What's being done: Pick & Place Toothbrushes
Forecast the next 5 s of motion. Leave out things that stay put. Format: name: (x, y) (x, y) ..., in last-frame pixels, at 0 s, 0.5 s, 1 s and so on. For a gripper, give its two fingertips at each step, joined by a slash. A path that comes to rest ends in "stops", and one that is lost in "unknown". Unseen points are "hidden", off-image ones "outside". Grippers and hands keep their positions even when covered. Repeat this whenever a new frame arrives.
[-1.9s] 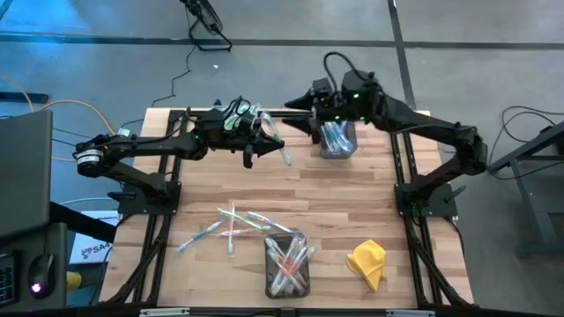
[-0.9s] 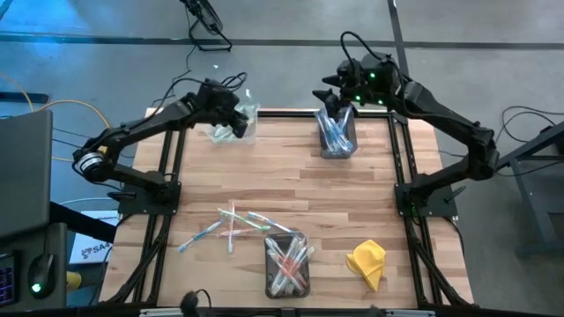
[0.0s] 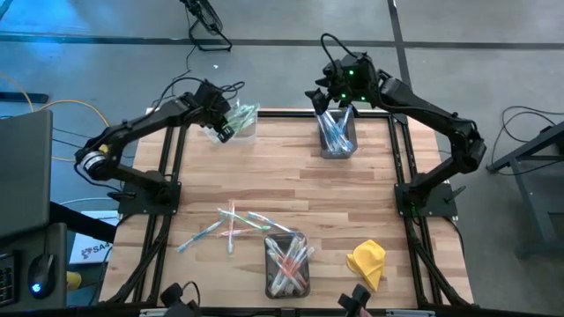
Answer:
robot's left gripper: (226, 121)/(227, 122) (231, 127)/(232, 127) (232, 125)/(234, 128) (230, 121)/(236, 128) (232, 119)/(237, 124) (228, 147)/(230, 150) (235, 172)/(236, 176) (237, 194)/(238, 198) (238, 210)/(238, 214) (245, 216)/(244, 220) (240, 219)/(240, 223)
robot's right gripper: (306, 93)/(316, 84) (309, 87)/(320, 79) (310, 87)/(320, 78) (310, 87)/(320, 78) (308, 94)/(317, 85) (307, 97)/(315, 88) (303, 108)/(308, 100) stops

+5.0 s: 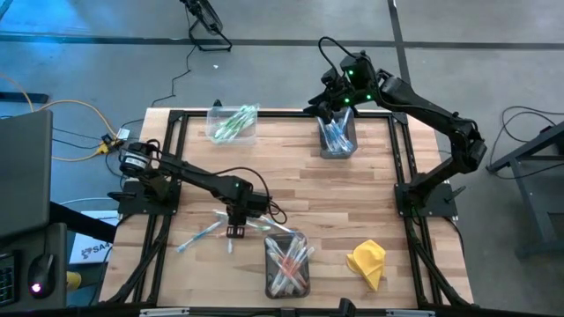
green toothbrush: (240, 219) (238, 220) (230, 219) (227, 206) (226, 178) (225, 150) (232, 129) (233, 126) (234, 122) stops
robot's left gripper: (240, 219)/(239, 223) (241, 221)/(241, 222) (231, 219)/(231, 219) (230, 209)/(230, 209) (230, 176)/(230, 176) (230, 149)/(230, 149) (237, 127)/(237, 127) (235, 116)/(235, 116) (239, 110)/(239, 110) stops
robot's right gripper: (304, 110)/(309, 103) (305, 108)/(310, 101) (305, 108)/(310, 101) (305, 108)/(310, 101) (305, 108)/(310, 101) (305, 108)/(310, 101) (305, 108)/(310, 101) (305, 109)/(310, 101) (305, 108)/(311, 100) (308, 102)/(311, 99) (305, 92)/(305, 92)

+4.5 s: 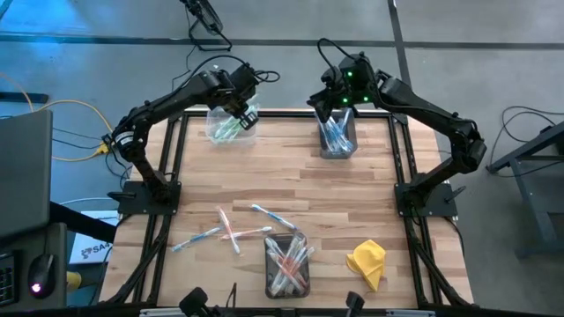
robot's left gripper: (241, 109)/(241, 109) (242, 108)/(242, 108) (243, 108)/(243, 108) (235, 115)/(235, 115) (231, 113)/(231, 113) stops
robot's right gripper: (308, 102)/(311, 99) (305, 92)/(305, 92) stops

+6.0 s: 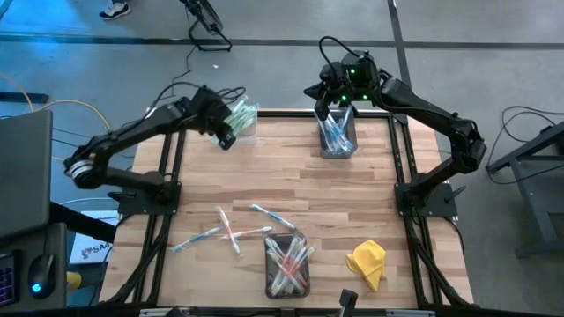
robot's left gripper: (231, 128)/(233, 130) (230, 130)/(232, 132) (230, 129)/(232, 131) (231, 128)/(233, 130) (231, 128)/(233, 130) (233, 151)/(234, 151) (229, 181)/(231, 181) (218, 187)/(221, 187) (215, 183)/(219, 183) (209, 197)/(220, 196) (205, 207)/(213, 208)

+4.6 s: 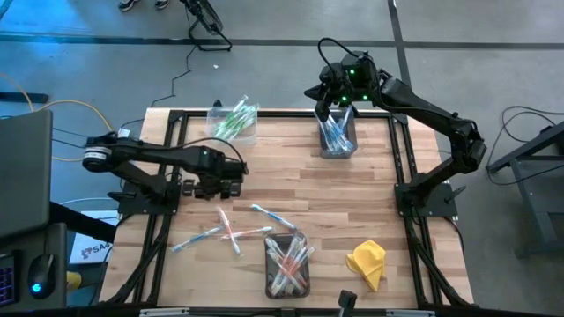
pink toothbrush: (228, 230) (228, 230) (228, 230) (228, 230) (229, 230) (229, 230) (230, 230) (228, 233) (232, 218) (237, 197) (244, 176)
robot's left gripper: (209, 200)/(221, 200) (201, 206)/(207, 207) (189, 193)/(189, 193) (205, 199)/(205, 199) (210, 210)/(213, 209) (216, 213)/(224, 212) (219, 215)/(227, 214) (225, 215)/(226, 215) (236, 205)/(236, 205) (237, 183)/(237, 183) (247, 154)/(247, 154)

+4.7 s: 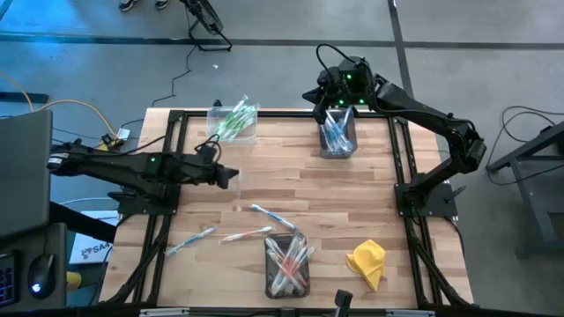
pink toothbrush: (239, 188) (248, 167) (258, 146) (265, 129) (265, 127) (265, 127) (266, 128) stops
robot's left gripper: (238, 172)/(238, 172) (249, 142)/(249, 142) (263, 133)/(263, 133) (262, 114)/(262, 114) stops
robot's right gripper: (303, 96)/(303, 96) (297, 100)/(297, 100) (290, 115)/(290, 115) (291, 113)/(291, 113) (284, 127)/(284, 127) (274, 131)/(275, 127) (273, 141)/(273, 129) (272, 141)/(272, 129) (272, 141)/(272, 129) (266, 145)/(266, 134) (264, 142)/(264, 131)

